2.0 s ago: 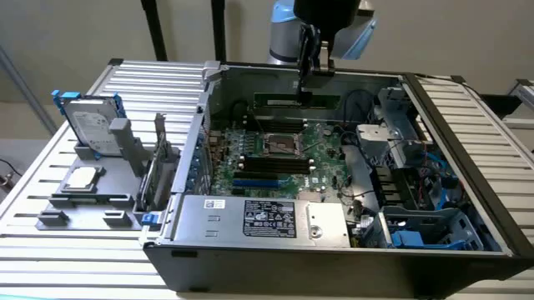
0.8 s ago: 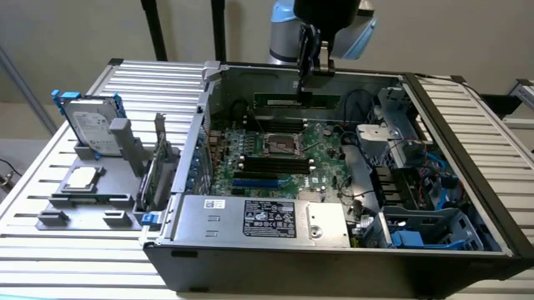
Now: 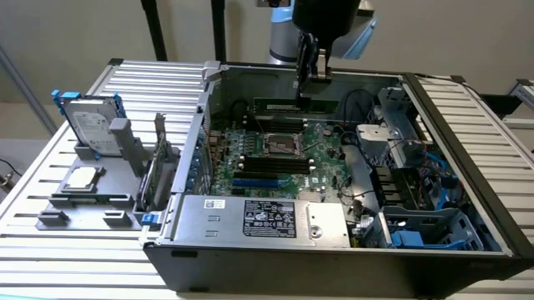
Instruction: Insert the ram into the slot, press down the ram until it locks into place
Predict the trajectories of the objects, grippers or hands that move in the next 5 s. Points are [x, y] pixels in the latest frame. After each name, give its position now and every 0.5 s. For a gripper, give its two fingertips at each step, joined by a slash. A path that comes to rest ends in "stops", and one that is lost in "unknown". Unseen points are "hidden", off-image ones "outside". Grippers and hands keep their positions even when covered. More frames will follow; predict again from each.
green RAM stick: [295, 106] [294, 108] [290, 110] [285, 112] [279, 117] [277, 121] [276, 124] [276, 128] [275, 132] [275, 135] [274, 138]
gripper: [304, 95]/[304, 96] [302, 98]/[302, 99] [298, 100]/[298, 101] [293, 103]/[293, 104] [287, 107]/[287, 107] [285, 110]/[285, 111] [285, 114]/[285, 115] [284, 118]/[284, 119] [283, 122]/[283, 123] [282, 125]/[282, 126] [282, 129]/[282, 130]

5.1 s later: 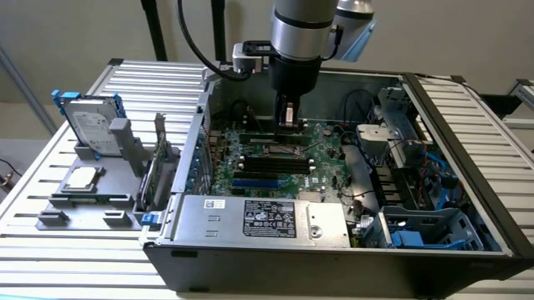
green RAM stick: [274, 139] [273, 143] [273, 146] [274, 149] [276, 152] [278, 153] [278, 155] stops
gripper: [281, 129]/[281, 130] [280, 133]/[280, 134] [280, 136]/[280, 137] [280, 139]/[280, 140] [282, 140]/[282, 141] [283, 142]/[283, 143] [283, 144]/[283, 145] [283, 145]/[283, 146] stops

